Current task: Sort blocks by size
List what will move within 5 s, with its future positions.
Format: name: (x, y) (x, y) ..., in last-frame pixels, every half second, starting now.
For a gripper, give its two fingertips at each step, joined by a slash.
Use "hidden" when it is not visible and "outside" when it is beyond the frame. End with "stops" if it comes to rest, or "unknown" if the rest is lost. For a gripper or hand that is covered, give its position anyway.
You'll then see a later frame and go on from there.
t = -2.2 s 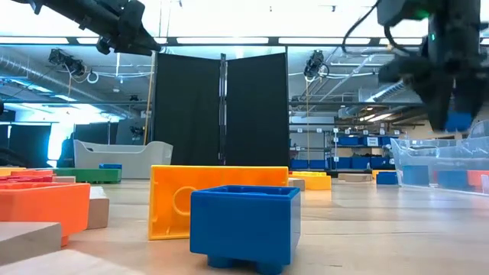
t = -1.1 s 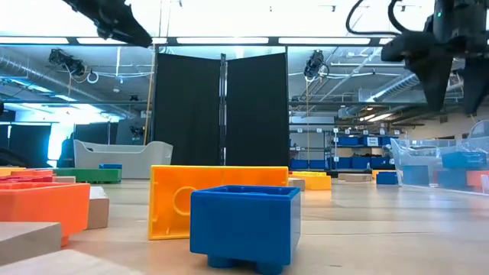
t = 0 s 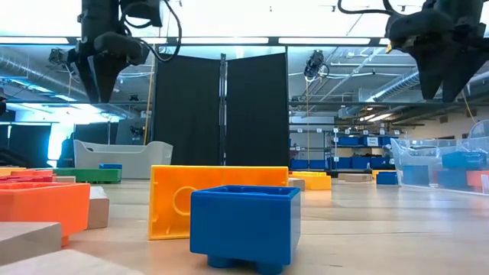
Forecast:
small blue block: (111, 172) (111, 172) (111, 172) (111, 172) (113, 172) (115, 173) (140, 173) (165, 165) (193, 146) (221, 126) (267, 68)
robot's left gripper: (94, 103)/(104, 103) (94, 100)/(110, 102) (45, 120)/(61, 130) (73, 129)/(93, 135) (95, 146)/(121, 150) (91, 160)/(115, 169) (138, 156)/(162, 158) (146, 162)/(169, 163) (143, 179)/(160, 182) (182, 168)/(189, 167) (278, 78)/(284, 69)
robot's right gripper: (429, 99)/(448, 102) (429, 99)/(444, 102) (430, 99)/(443, 102) (425, 98)/(438, 102) (419, 96)/(433, 101) (419, 96)/(432, 101) (415, 96)/(427, 101) (414, 96)/(427, 101) (412, 95)/(425, 101) (412, 93)/(424, 99) (397, 49)/(403, 62)

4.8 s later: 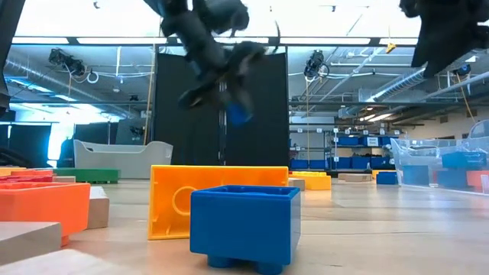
small blue block: (238, 114) (297, 18) (300, 4) hidden hidden hidden hidden hidden hidden (431, 89) (455, 131)
robot's left gripper: (237, 123)/(245, 118) (307, 19)/(309, 6) (308, 2)/outside outside outside outside outside (302, 7)/outside (277, 40)/(277, 24) (252, 102)/(258, 95) (241, 113)/(246, 108)
robot's right gripper: (415, 68)/(425, 78) (366, 33)/(364, 42) outside/(320, 3) outside (291, 0)/(297, 6) outside/(292, 4) outside/(291, 4) (289, 1)/(295, 5) (328, 28)/(336, 37) (424, 97)/(443, 102) (446, 133)/(476, 139)

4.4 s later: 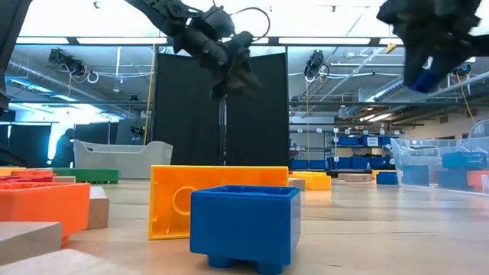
small blue block: (426, 81) (451, 123) (475, 165) (484, 182) stops
large yellow-orange block: (219, 202) (219, 202) (219, 202) (219, 202) (219, 202) (219, 202) (218, 201) (217, 201) (216, 200) (223, 196) (219, 183)
robot's left gripper: (256, 97)/(261, 88) (244, 110)/(250, 105) (237, 112)/(242, 110) (234, 94)/(245, 87) (198, 49)/(205, 31) (176, 49)/(175, 21) (183, 124)/(182, 103) (200, 158)/(200, 146) (193, 209)/(191, 215) (208, 205)/(207, 213) (223, 179)/(229, 177)
robot's right gripper: (408, 87)/(425, 93) (444, 131)/(470, 136) (445, 131)/(484, 138) (437, 87)/(458, 102) (443, 85)/(454, 101) (443, 84)/(453, 100) (442, 81)/(451, 98) (440, 79)/(450, 97) (440, 79)/(449, 97) (435, 80)/(443, 96) (434, 80)/(442, 96)

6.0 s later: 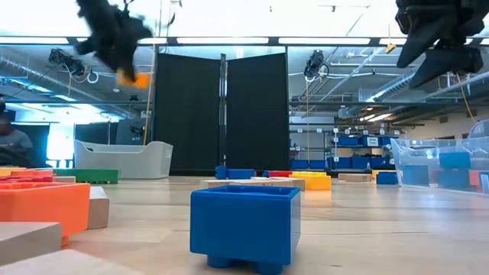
large yellow-orange block: (133, 79) (114, 132) hidden hidden hidden hidden hidden hidden hidden hidden hidden
small blue block: hidden hidden hidden hidden hidden hidden hidden hidden (348, 114) (399, 109) (440, 117)
yellow studded block: (310, 181) (310, 181) (310, 181) (310, 181) (310, 181) (310, 181) (309, 181) (298, 181) stops
robot's left gripper: (130, 81)/(136, 80) (111, 136)/(118, 136) (108, 142)/(126, 145) (131, 114)/(147, 115) (128, 114)/(143, 114) (129, 114)/(144, 114) (130, 113)/(145, 114) (130, 113)/(145, 114) (130, 113)/(145, 114) (133, 112)/(148, 113) (167, 102)/(180, 99)
robot's right gripper: (399, 69)/(410, 87) (370, 68)/(386, 86) (354, 59)/(371, 79) (302, 41)/(312, 59) (270, 70)/(281, 79) (305, 138)/(302, 138) (318, 178)/(309, 174) (303, 185)/(297, 181) (336, 159)/(337, 157) (377, 90)/(390, 92) (440, 124)/(468, 123)

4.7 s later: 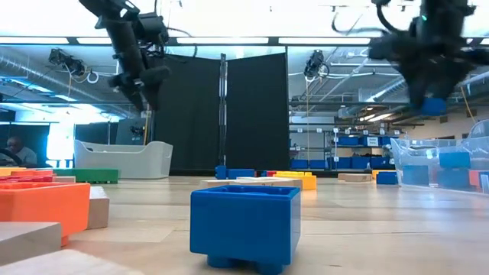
small blue block: (433, 106) (444, 124) (455, 141) (465, 159) stops
flat wooden block: hidden hidden hidden hidden hidden hidden hidden hidden (231, 123) (187, 46) (86, 40)
robot's left gripper: (142, 111)/(156, 111) (171, 97)/(185, 93) (177, 91)/(196, 83) (221, 111)/(240, 102) (233, 144)/(251, 141) (232, 172)/(249, 170) (231, 179)/(243, 177) (224, 178)/(231, 177) (234, 125)/(241, 123) (190, 46)/(195, 42) (84, 39)/(95, 33)
robot's right gripper: (418, 113)/(435, 114) (456, 123)/outside (450, 102)/(476, 104) (440, 102)/(464, 104) (437, 103)/(465, 106) (437, 104)/(467, 106) (435, 104)/(465, 106) (431, 103)/(460, 106) (431, 103)/(457, 106) (430, 102)/(449, 106) (422, 98)/(435, 104)

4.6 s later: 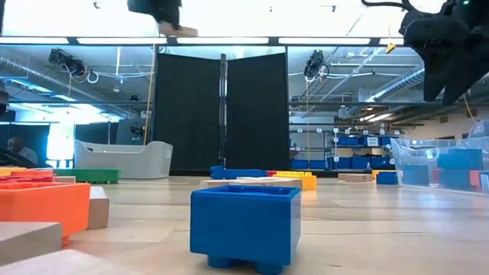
flat wooden block: (178, 31) (63, 42) hidden hidden hidden hidden hidden hidden hidden hidden hidden
robot's left gripper: (171, 36)/(177, 32) (61, 44)/(74, 37) outside outside outside outside outside outside outside outside outside
robot's right gripper: (429, 102)/(447, 106) (420, 97)/(433, 104) (420, 96)/(430, 103) (411, 93)/(420, 101) (410, 93)/(420, 100) (411, 93)/(420, 100) (410, 92)/(419, 100) (405, 89)/(414, 98) stops

